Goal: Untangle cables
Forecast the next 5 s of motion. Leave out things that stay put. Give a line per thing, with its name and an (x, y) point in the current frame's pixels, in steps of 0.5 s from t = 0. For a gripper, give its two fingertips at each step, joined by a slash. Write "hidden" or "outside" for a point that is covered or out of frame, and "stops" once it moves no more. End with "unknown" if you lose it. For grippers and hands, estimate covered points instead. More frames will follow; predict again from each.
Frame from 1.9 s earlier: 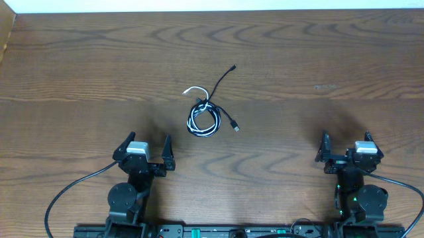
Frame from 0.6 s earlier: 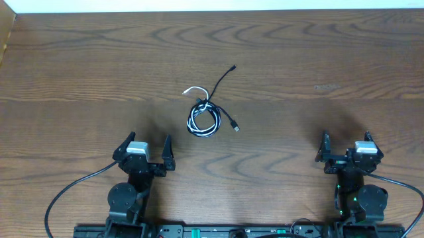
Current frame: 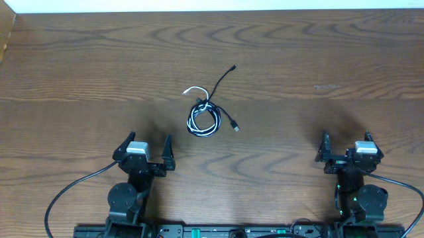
robot's left gripper: (136, 134)/(170, 137) (136, 134)/(170, 137) (136, 134)/(170, 137) (136, 134)/(170, 137) (136, 134)/(170, 137) (136, 134)/(169, 137) (118, 124)/(157, 127) (109, 99)/(153, 104) (128, 90)/(167, 88) (149, 106)/(183, 99) (174, 109)/(175, 109)
robot's right gripper: (325, 131)/(363, 133) (325, 131)/(363, 133) (325, 131)/(363, 133) (325, 131)/(363, 133) (325, 131)/(363, 133) (321, 132)/(359, 132) (322, 127)/(363, 123) (335, 125)/(383, 120) (346, 100)/(400, 91) (309, 91)/(343, 82) (289, 89)/(309, 87)

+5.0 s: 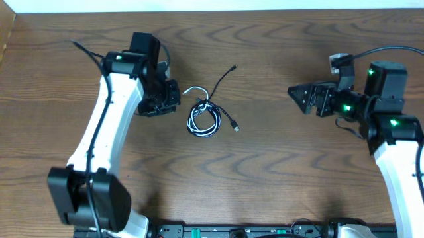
black cable: (209, 112) (209, 112) (209, 112) (209, 112) (209, 112) (210, 112) (210, 111) (209, 110) (209, 110) (223, 115) (236, 125)
white cable: (202, 115) (202, 115) (202, 115) (202, 115) (202, 115) (204, 115) (204, 113) (203, 113) (203, 113) (217, 119) (229, 128)
robot's left gripper: (174, 109)/(175, 109) (176, 116)/(178, 116) (175, 115)/(182, 113) (181, 121)/(188, 119) (192, 128)/(201, 127) (190, 129)/(199, 128) (194, 124)/(207, 124) (190, 107)/(204, 108) (190, 111)/(201, 111) (206, 121)/(208, 121) (222, 130)/(223, 130)
robot's right gripper: (289, 89)/(309, 87) (267, 99)/(271, 99) (244, 110)/(251, 109) (235, 118)/(243, 117) (228, 127)/(234, 127) (232, 127)/(232, 127) (231, 115)/(233, 115) (232, 105)/(243, 103) (234, 105)/(245, 103) (247, 104)/(259, 102) (271, 95)/(292, 97)

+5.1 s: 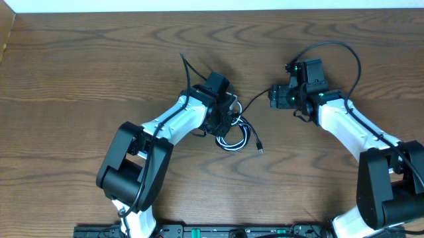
black cable: (239, 127) (239, 127) (239, 126) (239, 125) (239, 128) (239, 131) (235, 128) (232, 123) (231, 119) (230, 110) (229, 110)
white cable: (232, 130) (232, 130) (231, 129) (231, 128) (232, 130) (233, 131) (230, 126) (228, 119) (226, 112) (224, 103) (223, 102)
robot's left gripper: (223, 130)/(224, 131) (223, 130)/(224, 131) (222, 130)/(224, 131) (221, 127)/(223, 128) (223, 130)/(225, 131) (224, 131)/(225, 131) (224, 122)/(225, 123) (222, 109)/(223, 110) (219, 102)/(220, 103) stops
robot's right gripper: (268, 93)/(290, 93) (255, 90)/(274, 86) (261, 108)/(266, 108) (252, 100)/(258, 101) (245, 88)/(251, 89) (237, 106)/(248, 106) (243, 108)/(249, 108) (255, 116)/(260, 116) (251, 137)/(260, 137) (250, 109)/(260, 105) (243, 83)/(253, 81)

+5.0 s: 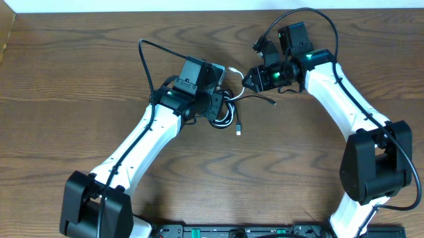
black cable: (229, 110) (233, 109) (233, 108) (233, 106) (232, 103) (232, 101) (237, 105) stops
white cable: (223, 102) (229, 102) (231, 107) (230, 106) (230, 104) (229, 103) (234, 106) (236, 107) (236, 106) stops
robot's left gripper: (216, 101)/(218, 101) (222, 100)/(223, 100) (223, 97)/(224, 98) (222, 88)/(224, 89) (222, 88)/(223, 88) (222, 92)/(223, 93) (229, 95)/(230, 96) (230, 95)/(231, 95) stops
robot's right gripper: (243, 83)/(253, 81) (249, 84)/(258, 84) (255, 106)/(264, 106) (248, 108)/(257, 107) (255, 102)/(264, 106) (261, 106)/(264, 98) (252, 112)/(255, 97) (252, 123)/(254, 107) (251, 118)/(251, 106) (251, 107)/(253, 99) (244, 117)/(246, 114)

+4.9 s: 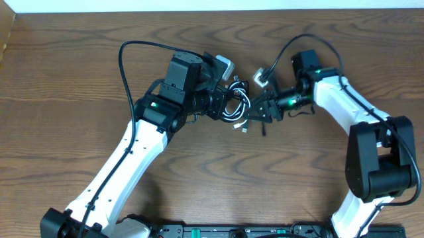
black cable: (237, 105) (237, 109) (236, 110) (235, 107) (235, 105) (234, 105) (232, 105) (228, 103) (227, 106) (229, 112) (231, 115)
white cable: (234, 104) (234, 104) (234, 104) (233, 103) (232, 101) (231, 101) (229, 100) (225, 99) (225, 100) (228, 107) (228, 113)
robot's left gripper: (231, 92)/(232, 93) (231, 92)/(232, 93) (231, 92)/(232, 93) (232, 94)/(233, 95) (228, 94)/(229, 95) (225, 93)/(226, 94) (235, 95)/(236, 96) (239, 99)/(240, 99) (239, 98)/(240, 99) (239, 105)/(240, 105) (235, 102)/(238, 103)
robot's right gripper: (244, 115)/(247, 109) (245, 116)/(245, 116) (243, 116)/(243, 116) (243, 108)/(243, 108) (242, 100)/(242, 100) (242, 101)/(242, 101) (237, 101)/(237, 101) (224, 95)/(224, 95) (223, 98)/(224, 97) (229, 105)/(234, 105) (238, 107)/(246, 106)

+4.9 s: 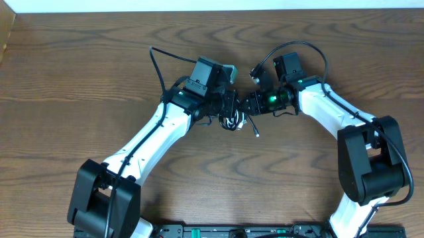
black cable: (232, 115) (226, 114) (222, 113) (222, 113) (222, 113) (222, 113) (222, 113) (221, 112) (220, 109) (217, 103) (214, 98)
white cable: (230, 113) (223, 113) (217, 112) (217, 112) (217, 112) (217, 112) (217, 112) (217, 111) (216, 109) (214, 104) (213, 99)
robot's left gripper: (236, 104)/(237, 104) (226, 101)/(238, 103) (182, 112)/(193, 109) (195, 125)/(205, 121) (197, 131)/(201, 130) (186, 129)/(192, 127) (176, 126)/(182, 123) (177, 128)/(182, 125) (177, 128)/(182, 125) (178, 127)/(183, 124) (196, 112)/(200, 110)
robot's right gripper: (237, 108)/(245, 107) (243, 103)/(251, 103) (247, 105)/(254, 104) (248, 103)/(254, 102) (241, 106)/(248, 105) (218, 100)/(227, 96) (200, 102)/(211, 99) (197, 104)/(209, 102) (198, 98)/(208, 97) (200, 99)/(200, 99) (202, 86)/(202, 86)

